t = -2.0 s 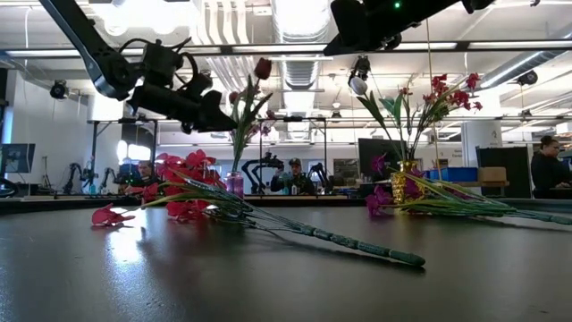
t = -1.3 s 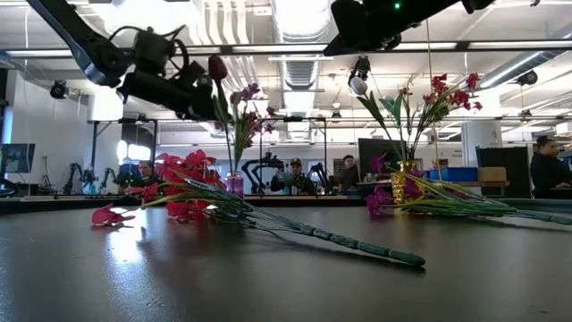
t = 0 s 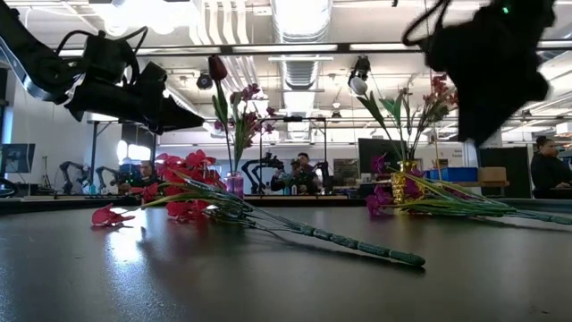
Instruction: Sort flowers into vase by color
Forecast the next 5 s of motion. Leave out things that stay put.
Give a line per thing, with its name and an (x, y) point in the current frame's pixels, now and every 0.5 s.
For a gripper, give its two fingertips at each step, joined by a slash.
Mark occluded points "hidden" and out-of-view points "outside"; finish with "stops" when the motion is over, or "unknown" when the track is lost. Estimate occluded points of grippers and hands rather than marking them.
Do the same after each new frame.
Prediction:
purple flower bunch: (438, 197) (438, 197) (425, 196) (380, 165) (287, 57) (265, 27) (249, 46) (236, 71) (235, 87) (235, 99) (233, 115)
dark red tulip: (224, 115) (224, 115) (224, 115) (224, 115) (224, 115) (224, 115) (224, 115) (225, 115) (226, 115) (231, 115) (238, 115)
left gripper: (206, 121)/(201, 123) (204, 123)/(200, 125) (204, 123)/(200, 125) (204, 122)/(200, 123) (203, 113)/(200, 114) (202, 107)/(198, 109) stops
right gripper: (460, 140)/(478, 146) (478, 201)/(489, 193) (460, 214)/(482, 202) (420, 182)/(426, 177) (307, 83)/(311, 81) (267, 52)/(270, 49) (249, 69)/(252, 66) (237, 89)/(240, 86) (236, 102)/(239, 99) (235, 110)/(238, 107) (233, 115)/(240, 109)

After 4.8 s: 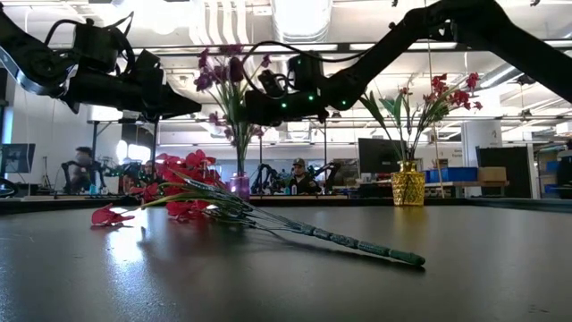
purple flower bunch: (234, 104) (232, 131) (234, 143) (234, 143) (234, 143) (234, 143) (235, 141) (237, 134) (241, 127) stops
dark red tulip: (237, 115) (240, 115) (238, 115) (238, 115) (238, 115) (238, 115) (239, 115) (238, 115) (227, 116) (222, 116) (221, 116)
left gripper: (202, 107)/(198, 109) (202, 107)/(198, 109) (202, 108)/(198, 110) (214, 125)/(210, 126) (227, 142)/(221, 143) (231, 154)/(232, 149) (234, 156)/(238, 149) (238, 151)/(240, 148) (240, 147)/(240, 145) stops
right gripper: (235, 112)/(239, 108) (231, 121)/(241, 109) (235, 123)/(248, 105) (260, 108)/(270, 97) (286, 94)/(292, 90) (303, 85)/(307, 83) (308, 82)/(311, 80) (308, 82)/(311, 80) (308, 82)/(311, 80) (308, 82)/(311, 80) (301, 94)/(304, 92)

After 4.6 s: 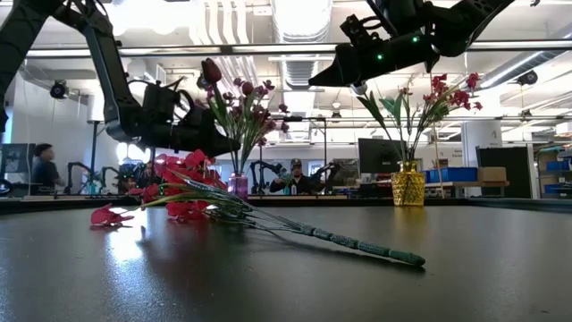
dark red tulip: (222, 116) (220, 116) (219, 115) (216, 115) (215, 115) (213, 115) (209, 115) stops
left gripper: (240, 146)/(240, 144) (241, 147)/(241, 145) (241, 148)/(241, 146) (241, 153)/(241, 150) (240, 156)/(240, 151) (236, 159)/(237, 152) (226, 155)/(228, 151) (212, 147)/(213, 144) (189, 123)/(188, 122) (177, 104)/(175, 101) (177, 107)/(175, 105)
right gripper: (308, 82)/(311, 80) (299, 97)/(302, 95) (289, 111)/(292, 110) (283, 115)/(287, 114) (284, 113)/(288, 112) (285, 115)/(288, 113) (285, 115)/(288, 114) (286, 112)/(290, 111) (290, 123)/(293, 124) (295, 139)/(301, 144) (250, 175)/(273, 188)

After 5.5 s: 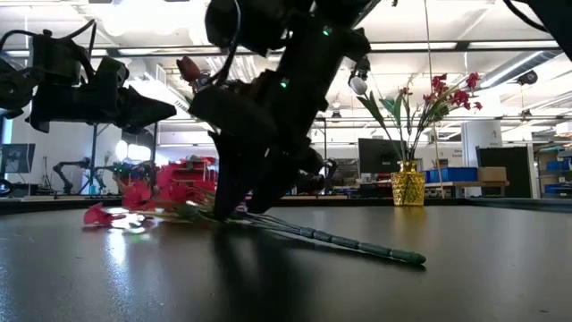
red flower bunch: (219, 210) (228, 207) (236, 204) (239, 203) (238, 204) (238, 197) (237, 155) (257, 102) (353, 30) (396, 45) (394, 31)
right gripper: (220, 220)/(254, 212) (244, 216)/(271, 209) (268, 211)/(289, 206) (276, 213)/(294, 208) (273, 219)/(290, 212) (272, 215)/(287, 207) (280, 172)/(290, 167) (301, 122)/(306, 120) (367, 64)/(373, 62) (397, 76)/(404, 74) (394, 65)/(401, 63)

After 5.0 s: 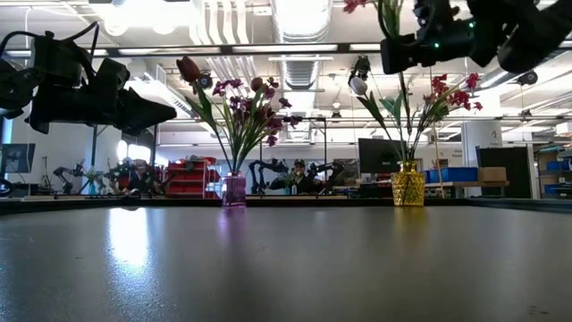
red flower bunch: (394, 31) (398, 55) (391, 72) (393, 79) (397, 93) (394, 101) (391, 103) stops
left gripper: (177, 114)/(175, 111) (177, 114)/(175, 111) (177, 114)/(175, 111) (177, 114)/(175, 111) (177, 114)/(175, 111) (177, 114)/(175, 111) (178, 113)/(176, 110) (180, 112)/(178, 110) (184, 109)/(183, 107) (185, 103)/(183, 101) (177, 98)/(175, 95)
right gripper: (394, 65)/(401, 63) (394, 84)/(401, 82) (389, 106)/(396, 104) (391, 111)/(398, 109) (394, 121)/(402, 119) (392, 122)/(403, 120) (394, 112)/(405, 115) (393, 116)/(402, 119) (393, 129)/(397, 128) (408, 121)/(412, 119) (436, 110)/(439, 109)

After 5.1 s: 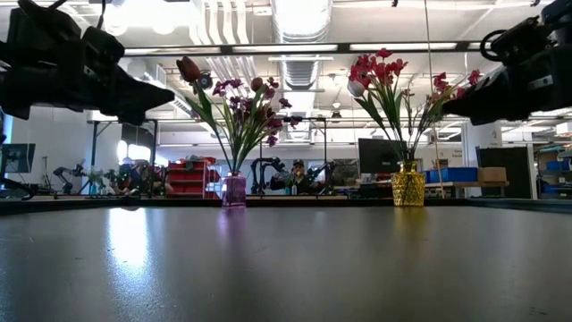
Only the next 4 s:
left gripper: (175, 97)/(173, 94) (166, 90)/(164, 87) (157, 82)/(155, 80) (155, 82)/(153, 79) (156, 86)/(154, 83) (157, 89)/(155, 86) stops
right gripper: (442, 108)/(445, 106) (442, 101)/(445, 99) (442, 94)/(445, 92) stops

